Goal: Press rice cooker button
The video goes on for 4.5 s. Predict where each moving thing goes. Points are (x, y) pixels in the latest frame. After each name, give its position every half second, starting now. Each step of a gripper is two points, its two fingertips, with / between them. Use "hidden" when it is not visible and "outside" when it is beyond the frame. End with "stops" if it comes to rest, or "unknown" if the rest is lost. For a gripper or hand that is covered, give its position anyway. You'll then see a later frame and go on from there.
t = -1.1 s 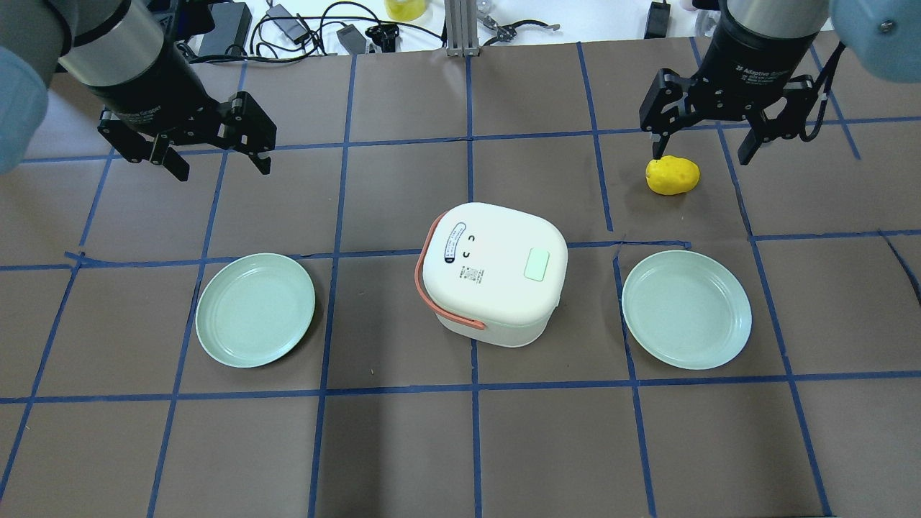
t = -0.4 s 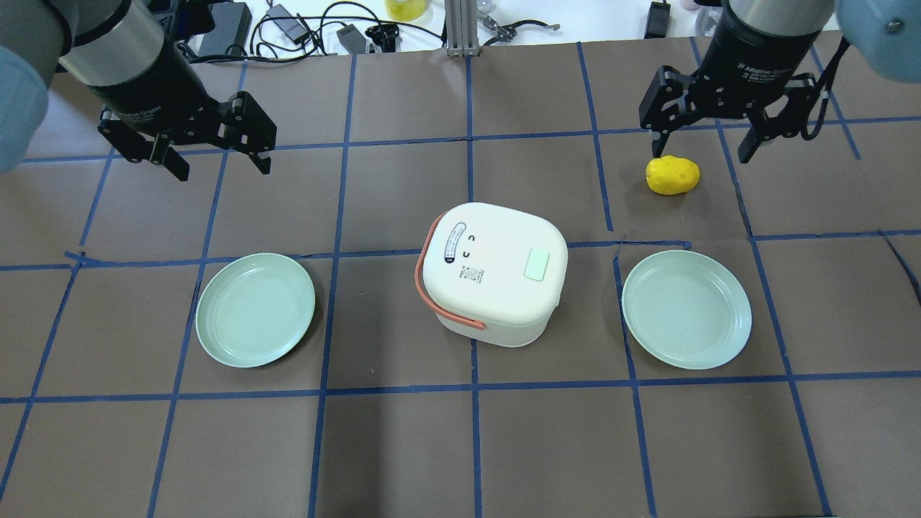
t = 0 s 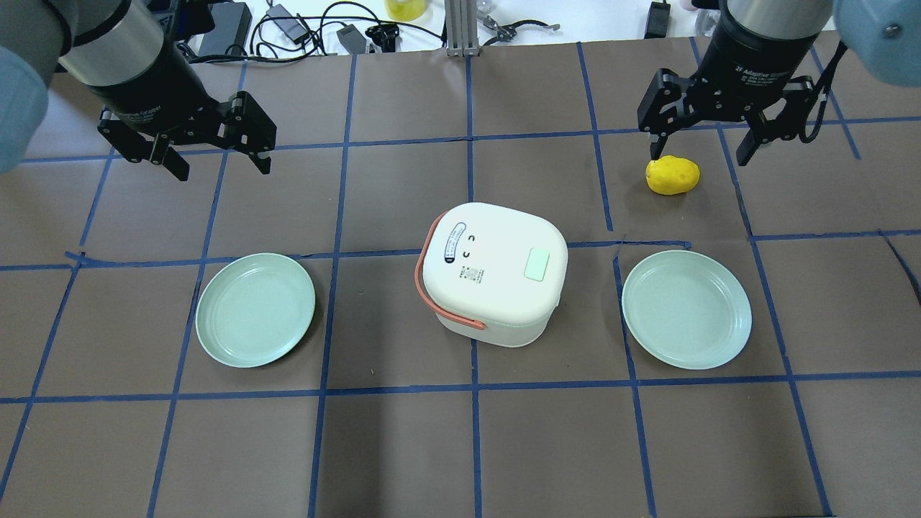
white rice cooker lid: (495, 263) (495, 263) (495, 263) (495, 263) (495, 263) (495, 263) (495, 262) (474, 236) (435, 211) (435, 211)
robot's right gripper: (658, 153)/(738, 159) (656, 153)/(736, 159) (637, 160)/(699, 168) (596, 207)/(598, 207) (554, 241)/(554, 241) (542, 263)/(542, 263) (540, 256)/(540, 256) (531, 169)/(570, 178) (568, 127)/(644, 134) (640, 122)/(716, 125)

